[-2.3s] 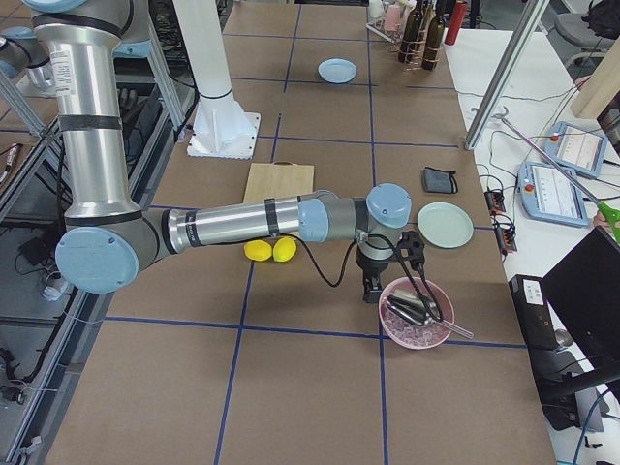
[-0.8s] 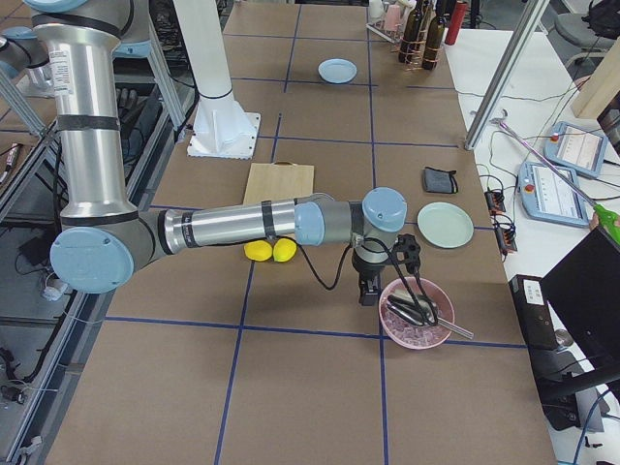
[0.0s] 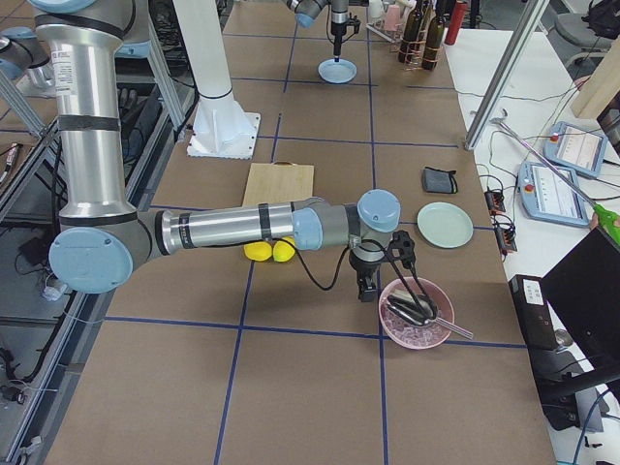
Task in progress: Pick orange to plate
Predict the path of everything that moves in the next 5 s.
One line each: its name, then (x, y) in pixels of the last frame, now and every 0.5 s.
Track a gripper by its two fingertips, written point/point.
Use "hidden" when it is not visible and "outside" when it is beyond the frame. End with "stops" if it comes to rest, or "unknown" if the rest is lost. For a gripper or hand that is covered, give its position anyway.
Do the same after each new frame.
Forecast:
light blue plate: (337, 71) (337, 71) (337, 72) (339, 93) (340, 113) (339, 127) (335, 134) stops
robot's left gripper: (336, 57)/(334, 64) (335, 61)/(334, 67) (335, 64)/(334, 67) (337, 69)/(337, 69) (340, 94)/(340, 95) (334, 119)/(334, 119) (330, 124)/(330, 124) (330, 121)/(331, 123) (332, 118)/(333, 120) stops
robot's right gripper: (356, 266)/(362, 296) (354, 266)/(360, 296) (353, 266)/(359, 297) (354, 264)/(359, 295) (353, 259)/(359, 290) (353, 258)/(359, 289) (354, 256)/(360, 286) (352, 241)/(360, 269) (346, 211)/(351, 237) (341, 204)/(345, 228) (340, 203)/(345, 225)

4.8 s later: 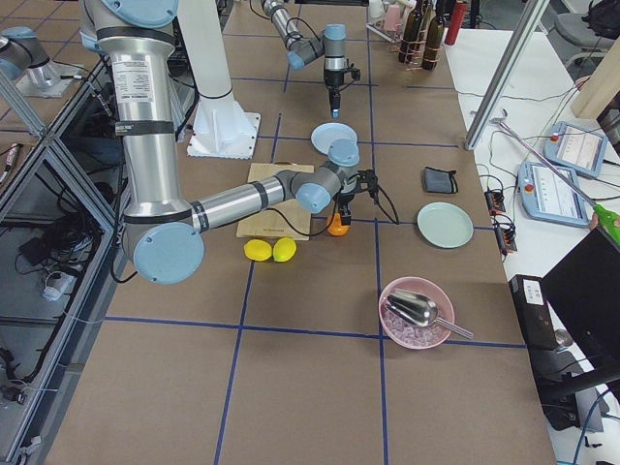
orange fruit: (337, 225) (337, 225) (337, 225) (339, 220) (343, 211) (345, 194) (342, 146) (339, 141) stops
robot's left gripper: (332, 116)/(333, 119) (332, 115)/(333, 118) (332, 114)/(334, 117) (332, 93)/(334, 95) (334, 68)/(335, 70) (339, 52)/(338, 57) (345, 33)/(340, 40) stops
robot's right gripper: (340, 202)/(344, 223) (341, 210)/(346, 231) (338, 213)/(343, 234) (335, 214)/(338, 235) (336, 216)/(338, 234) (347, 186)/(348, 203) (342, 139)/(340, 155) (340, 127)/(337, 142) (336, 130)/(334, 144) (337, 129)/(334, 145) (336, 120)/(334, 137)

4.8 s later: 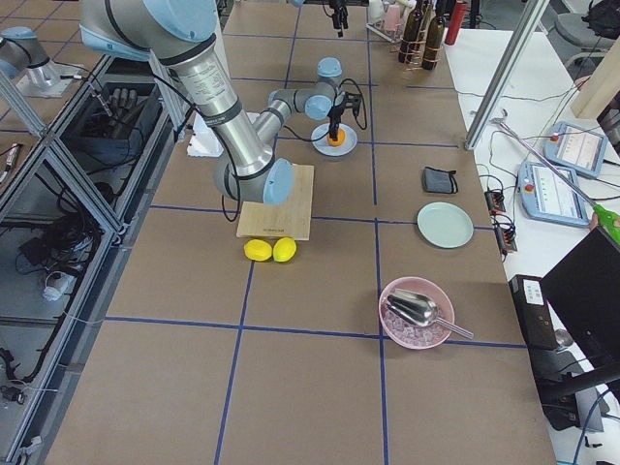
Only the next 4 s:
robot's left gripper: (344, 31)/(339, 38) (347, 20)/(341, 28) outside/(347, 4) outside outside outside outside outside outside
robot's right gripper: (338, 124)/(335, 141) (332, 119)/(331, 137) (345, 154)/(348, 175) (351, 221)/(361, 247) (347, 274)/(358, 306) (347, 285)/(357, 318) (352, 283)/(362, 315) (352, 278)/(362, 311) (354, 275)/(363, 308)

